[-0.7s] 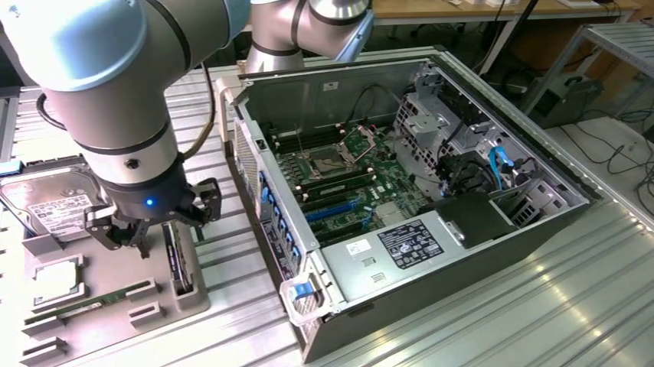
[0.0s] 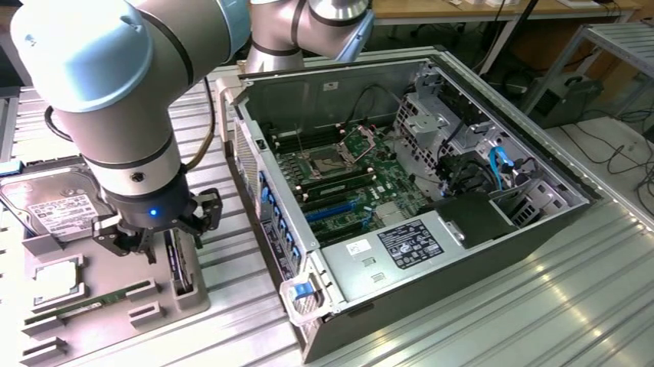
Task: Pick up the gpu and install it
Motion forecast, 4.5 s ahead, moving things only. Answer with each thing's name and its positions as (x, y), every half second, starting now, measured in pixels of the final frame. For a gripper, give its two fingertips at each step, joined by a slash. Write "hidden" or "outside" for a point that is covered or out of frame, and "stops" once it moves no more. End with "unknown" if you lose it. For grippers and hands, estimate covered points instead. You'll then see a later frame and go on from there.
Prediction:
gripper: (199, 243)/(153, 258) (197, 245)/(156, 258) (197, 245)/(157, 257) (194, 246)/(160, 257) (192, 247)/(163, 256) (189, 248)/(166, 255) (186, 249)/(169, 254) stops

